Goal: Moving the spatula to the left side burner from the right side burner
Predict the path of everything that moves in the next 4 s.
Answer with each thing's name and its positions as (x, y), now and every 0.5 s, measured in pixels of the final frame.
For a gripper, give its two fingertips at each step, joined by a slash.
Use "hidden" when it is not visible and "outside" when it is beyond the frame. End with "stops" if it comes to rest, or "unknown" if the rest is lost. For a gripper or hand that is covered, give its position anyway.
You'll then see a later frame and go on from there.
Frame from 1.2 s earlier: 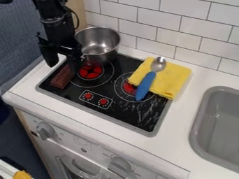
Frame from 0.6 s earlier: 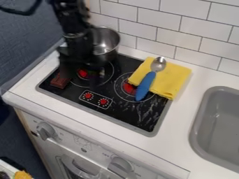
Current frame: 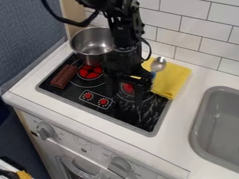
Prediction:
spoon with blue handle: (150, 78) (150, 78) (150, 78) (150, 79) (148, 85) (134, 71) (103, 77) (91, 87) (87, 90)
black robot gripper: (111, 97)/(139, 105) (116, 97)/(143, 105) (122, 95)/(147, 103) (129, 94)/(149, 101) (131, 100)/(145, 105) (114, 87)/(128, 92) (82, 94)/(95, 99) (70, 103)/(83, 108) (68, 107)/(81, 112)

